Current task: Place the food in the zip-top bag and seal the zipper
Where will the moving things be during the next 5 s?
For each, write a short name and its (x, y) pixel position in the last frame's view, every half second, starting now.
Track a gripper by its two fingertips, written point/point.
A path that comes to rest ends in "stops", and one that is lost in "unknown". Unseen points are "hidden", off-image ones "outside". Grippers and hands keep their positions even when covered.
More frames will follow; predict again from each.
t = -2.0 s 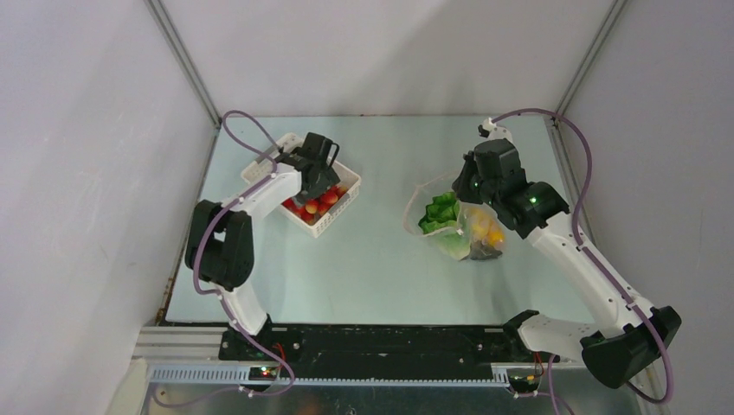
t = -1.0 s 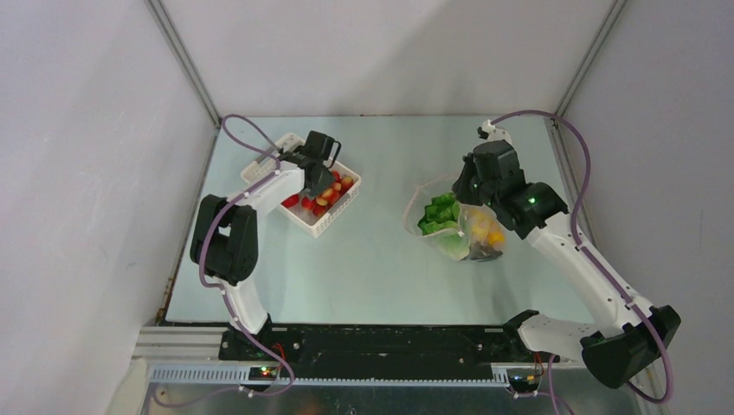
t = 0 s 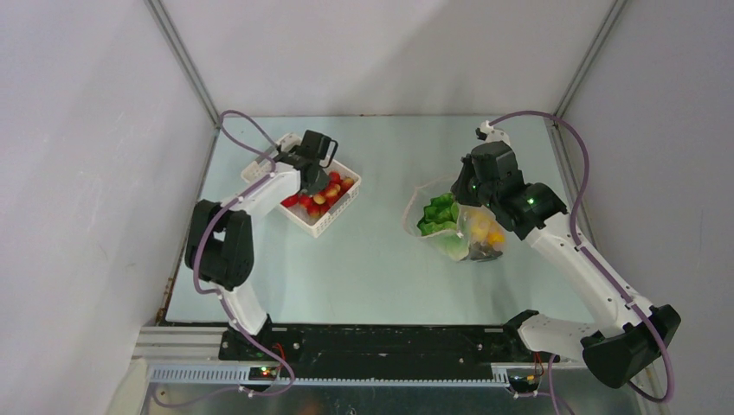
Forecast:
red lychee bunch: (325, 193) (325, 193) (325, 193) (323, 194) (317, 198) (311, 193) (304, 181) (312, 167) (334, 170) (351, 174) (355, 178)
clear zip-top bag: (454, 220) (454, 220) (454, 220) (454, 220) (454, 220) (454, 220) (454, 220) (430, 220) (415, 220) (411, 225) (410, 232)
green lettuce: (444, 224) (444, 224) (444, 224) (444, 224) (444, 224) (444, 224) (443, 225) (420, 224) (412, 222) (404, 231) (404, 241)
yellow toy food: (486, 229) (486, 229) (486, 229) (486, 229) (486, 229) (486, 229) (486, 230) (451, 223) (433, 223) (428, 230) (425, 229)
grey toy fish: (483, 251) (483, 251) (483, 251) (483, 251) (483, 251) (483, 251) (483, 251) (450, 247) (430, 245) (422, 248) (424, 249)
robot's left gripper: (317, 188)/(318, 188) (293, 199)/(301, 190) (299, 187)/(307, 177) (303, 192)/(309, 185) (306, 185)/(306, 185) (296, 173)/(296, 173) (289, 157)/(289, 157) (290, 141)/(290, 141) (316, 141)/(316, 141) (338, 144)/(338, 144) (340, 147)/(340, 147)
robot's right gripper: (454, 188)/(454, 188) (454, 188)/(454, 188) (454, 188)/(454, 188) (455, 188)/(455, 188) (455, 189)/(455, 189) (455, 190)/(455, 190) (454, 189)/(454, 189) (437, 184)/(437, 184) (438, 184)/(438, 184) (433, 199)/(445, 199) (435, 213)/(435, 213)

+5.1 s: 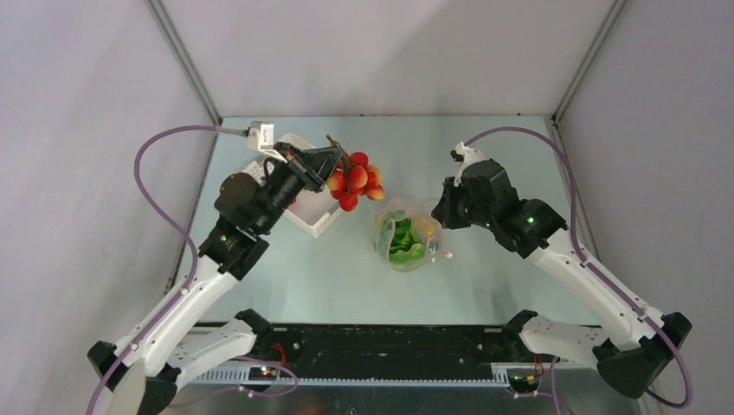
red lychee bunch: (356, 179) (390, 197) (415, 211) (403, 204) (409, 210) (419, 218) (421, 219) (418, 215) (411, 204) stops
clear zip-top bag: (409, 233) (413, 228) (415, 224) (412, 220) (418, 219) (449, 219) (449, 212) (445, 206) (441, 234) (442, 213) (439, 216)
green lettuce: (404, 242) (404, 237) (404, 234) (405, 233) (413, 234) (452, 227) (449, 221) (439, 217) (425, 246) (427, 227) (425, 230)
yellow toy food: (424, 229) (429, 229) (433, 229) (435, 228) (441, 228) (486, 216) hidden hidden (459, 248) (465, 216) (462, 219)
grey toy fish: (424, 249) (428, 247) (431, 246) (430, 246) (437, 246) (488, 236) (483, 218) (472, 216) (455, 270) (462, 238) (460, 241)
robot's left gripper: (342, 148)/(342, 148) (395, 172)/(395, 172) (418, 179)/(418, 179) (396, 172)/(396, 172) (415, 188)/(415, 188) (432, 206)/(432, 206) (436, 208)/(436, 208) (439, 204)/(447, 214) (407, 196)/(429, 221) (384, 192)/(413, 213) (357, 202)/(382, 214)
robot's right gripper: (434, 212)/(434, 212) (435, 197)/(435, 197) (434, 197)/(434, 197) (431, 198)/(431, 198) (428, 192)/(428, 192) (426, 190)/(426, 190) (425, 188)/(425, 188) (428, 186)/(428, 186) stops

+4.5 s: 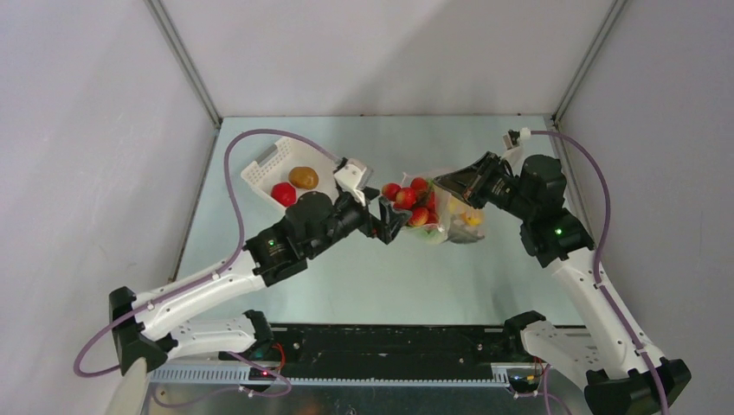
red lychee bunch: (412, 203) (409, 206) (406, 209) (404, 212) (405, 212) (407, 212) (412, 214) (427, 210) (439, 206) (444, 221) (445, 225)
clear zip-top bag: (443, 211) (438, 217) (434, 223) (431, 227) (431, 227) (425, 225) (420, 223) (427, 217) (432, 214) stops
green lettuce: (428, 225) (425, 231) (422, 237) (422, 241) (422, 242) (417, 239) (412, 233) (417, 227) (419, 218) stops
yellow toy food: (466, 213) (462, 220) (459, 227) (456, 231) (457, 232) (452, 235) (447, 238) (445, 242) (442, 243) hidden hidden
grey toy fish: (463, 234) (459, 241) (455, 249) (454, 253) (455, 255) (443, 256) (436, 258) stops
robot's left gripper: (380, 191)/(410, 211) (357, 202)/(382, 212) (364, 206)/(385, 212) (372, 211)/(386, 215) (380, 207)/(391, 210) (390, 204)/(390, 204) (384, 200)/(384, 200) (401, 191)/(401, 191) (410, 179)/(410, 179) (414, 180)/(414, 180) (415, 181)/(415, 181)
robot's right gripper: (435, 179)/(435, 179) (430, 183)/(430, 183) (429, 186)/(429, 186) (428, 187)/(428, 187) (428, 188)/(428, 188) (428, 191)/(428, 191) (438, 201)/(445, 202) (443, 188)/(456, 188) (455, 186)/(469, 183) (435, 203)/(447, 201) (437, 210)/(450, 209)

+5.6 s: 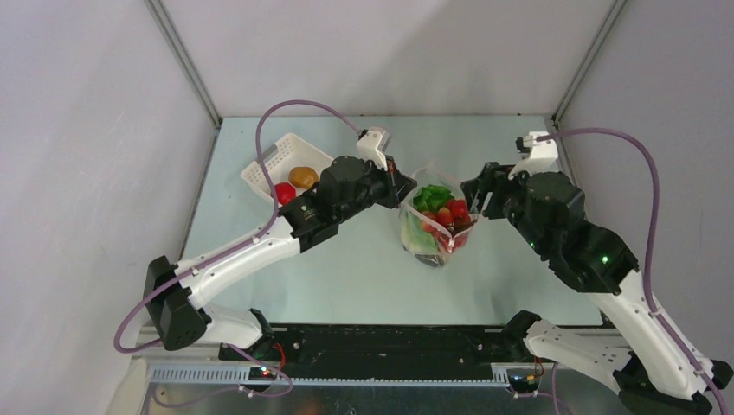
red lychee bunch: (448, 222) (452, 219) (425, 222) (433, 214) (438, 213) (437, 215) (439, 216) stops
clear zip-top bag: (437, 217) (437, 216) (419, 215) (420, 212) (424, 211) (428, 210) stops
green lettuce: (422, 220) (422, 219) (411, 213) (408, 213) (411, 213) (416, 210) stops
grey toy fish: (430, 258) (429, 258) (409, 259) (402, 253) (406, 254) (413, 255) stops
robot's left gripper: (415, 181)/(415, 181) (415, 179)/(415, 179) (417, 172)/(417, 172) (400, 169)/(400, 169) (404, 170)/(404, 170) (381, 161)/(413, 168) (291, 138)/(322, 126) (296, 172)/(320, 155) (296, 179)/(315, 157) (299, 184)/(313, 164) (304, 182)/(313, 168)
robot's right gripper: (462, 182)/(486, 181) (476, 195)/(477, 195) (433, 197)/(433, 197) (470, 187)/(470, 187) (453, 191)/(453, 191) (454, 190)/(454, 190) (457, 188)/(457, 188) stops

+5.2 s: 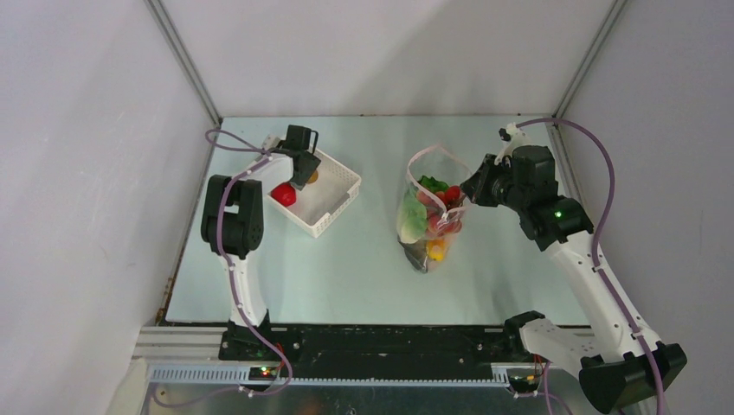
brown potato: (305, 174) (328, 154) (355, 130) (406, 144) (439, 164) (441, 187) (439, 193) (438, 191) (435, 191) stops
yellow toy food: (436, 248) (436, 248) (437, 248) (437, 248) (437, 248) (438, 248) (444, 250) (450, 251) stops
grey toy fish: (415, 255) (416, 255) (416, 256) (416, 256) (416, 256) (418, 256) (423, 259) (430, 262) stops
robot's left gripper: (304, 182)/(313, 168) (298, 168)/(309, 154) (352, 142)/(368, 135) (419, 142)/(435, 149) (424, 177)/(441, 186) (430, 190)/(447, 201) (424, 196)/(440, 208) (425, 195)/(450, 216) (426, 182)/(453, 206) (368, 159)/(402, 174) (290, 161)/(321, 150)

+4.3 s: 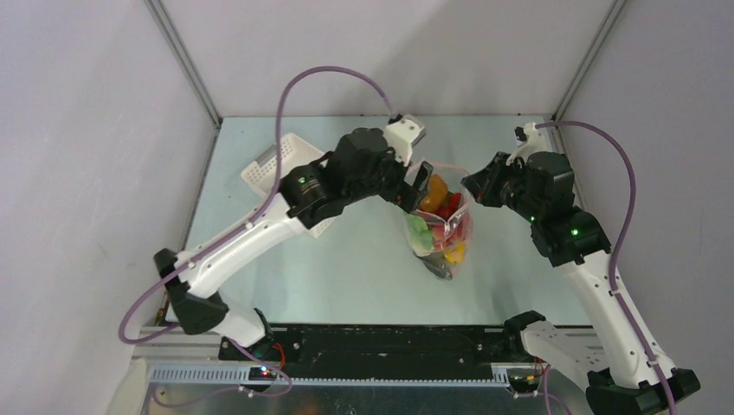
red tomato: hidden (283, 194) (283, 194) (283, 194) (288, 194) (293, 194) (301, 191) (324, 187) (384, 181) (439, 175) (438, 194)
robot's left gripper: (396, 167)/(427, 189) (303, 156)/(337, 149) (273, 178)/(299, 164) (268, 186)/(291, 169) (274, 191)/(295, 173) (284, 205)/(303, 187) (294, 203)/(312, 188) (295, 180)/(314, 164) (389, 144)/(413, 149) (435, 176)/(454, 193) (439, 178)/(461, 200)

